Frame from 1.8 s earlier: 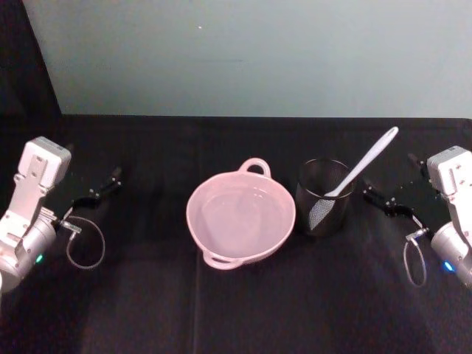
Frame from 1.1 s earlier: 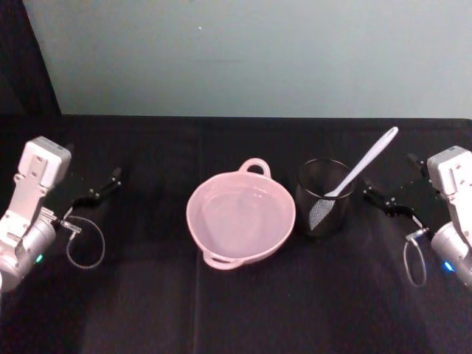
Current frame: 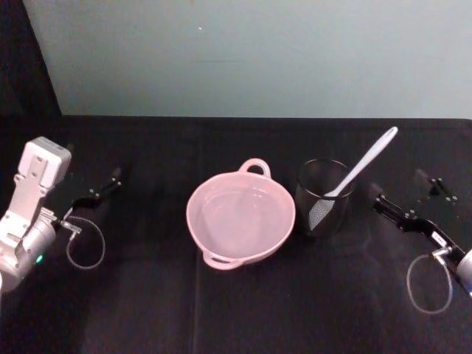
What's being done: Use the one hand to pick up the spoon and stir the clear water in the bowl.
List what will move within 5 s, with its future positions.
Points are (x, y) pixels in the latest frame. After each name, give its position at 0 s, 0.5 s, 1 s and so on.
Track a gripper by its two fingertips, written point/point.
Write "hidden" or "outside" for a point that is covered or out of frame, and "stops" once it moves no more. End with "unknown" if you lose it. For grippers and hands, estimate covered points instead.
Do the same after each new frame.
white spatula spoon: (350, 180) (350, 180) (350, 180) (350, 180) (350, 180) (349, 180) (348, 172) (336, 154) (310, 141) (283, 128) (272, 160)
robot's right gripper: (372, 190)/(414, 176) (358, 166)/(397, 163) (356, 144)/(394, 151) (351, 142)/(390, 149) (357, 143)/(383, 147) (368, 145)/(376, 147) (369, 145)/(374, 146) (360, 109)/(366, 107) (351, 79)/(357, 74) (284, 79)/(289, 74) (268, 131)/(273, 125)

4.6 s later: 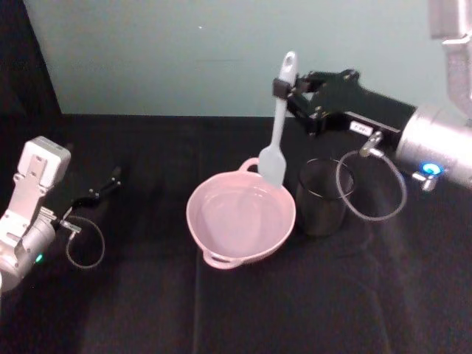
white spatula spoon: (278, 125) (270, 169) (236, 202) (213, 184) (239, 179) (246, 189) (224, 186) (222, 171) (216, 180) (210, 189) (218, 186)
robot's right gripper: (275, 90)/(280, 85) (268, 139)/(272, 134) (231, 175)/(234, 169) (204, 154)/(208, 148) (233, 132)/(238, 128) (233, 161)/(238, 156) (203, 161)/(208, 156) (230, 130)/(235, 126) (250, 144)/(255, 139) (211, 173)/(216, 168) (197, 149)/(203, 145)

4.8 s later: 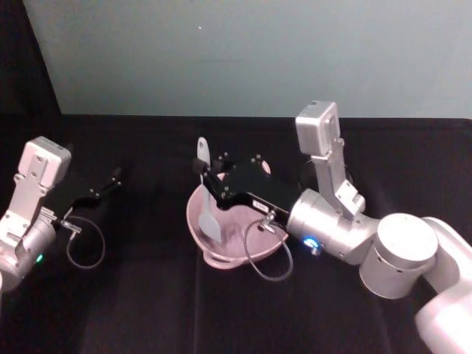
white spatula spoon: (206, 194) (235, 175) (263, 156) (240, 183) (226, 176) (234, 175) (247, 192) (229, 199) (214, 186) (243, 159) (257, 178)
robot's right gripper: (195, 164)/(200, 159) (219, 127)/(224, 124) (253, 125)/(259, 122) (231, 156)/(237, 151) (208, 144)/(214, 140) (239, 124)/(245, 121) (258, 146)/(264, 142) (207, 181)/(213, 176) (194, 151)/(200, 146) (233, 127)/(239, 123) (261, 140)/(266, 137)

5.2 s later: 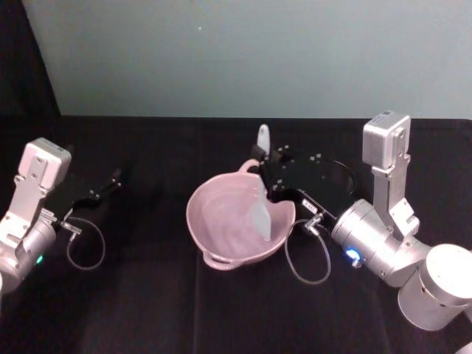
white spatula spoon: (263, 186) (225, 195) (236, 160) (242, 179) (248, 198) (253, 179) (259, 161) (257, 155) (242, 166) (228, 176) (236, 168)
robot's right gripper: (254, 150)/(260, 147) (214, 160)/(220, 156) (229, 125)/(235, 122) (260, 129)/(266, 125) (237, 164)/(243, 160) (214, 139)/(220, 135) (234, 115)/(240, 111) (267, 124)/(273, 120) (251, 155)/(257, 151) (217, 162)/(222, 158) (227, 133)/(233, 129)

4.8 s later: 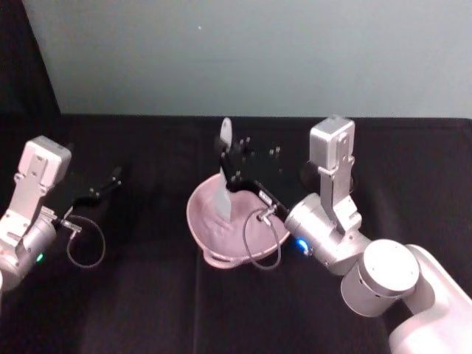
white spatula spoon: (223, 173) (255, 161) (260, 182) (244, 183) (229, 183) (255, 169) (269, 184) (278, 178) (287, 172) (301, 162) (338, 141)
robot's right gripper: (218, 142)/(224, 138) (249, 128)/(255, 125) (255, 149)/(261, 146) (215, 172)/(221, 168) (215, 146)/(221, 142) (244, 136)/(250, 132) (261, 149)/(267, 145) (284, 167)/(290, 162) (292, 157)/(298, 152) (309, 130)/(315, 127) (365, 97)/(371, 96)

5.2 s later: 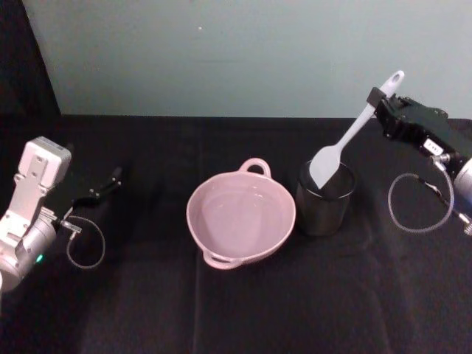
white spatula spoon: (353, 132) (345, 150) (339, 165) (335, 168) (332, 169) (332, 171) (331, 173) (332, 171) (335, 170) stops
robot's right gripper: (372, 96)/(378, 95) (365, 112)/(370, 111) (352, 133)/(356, 132) (350, 132)/(355, 132) (346, 134)/(351, 134) (344, 139)/(348, 139) (344, 139)/(349, 139) (346, 137)/(350, 136) (347, 136)/(351, 135) (339, 136)/(355, 133) (332, 138)/(363, 132)

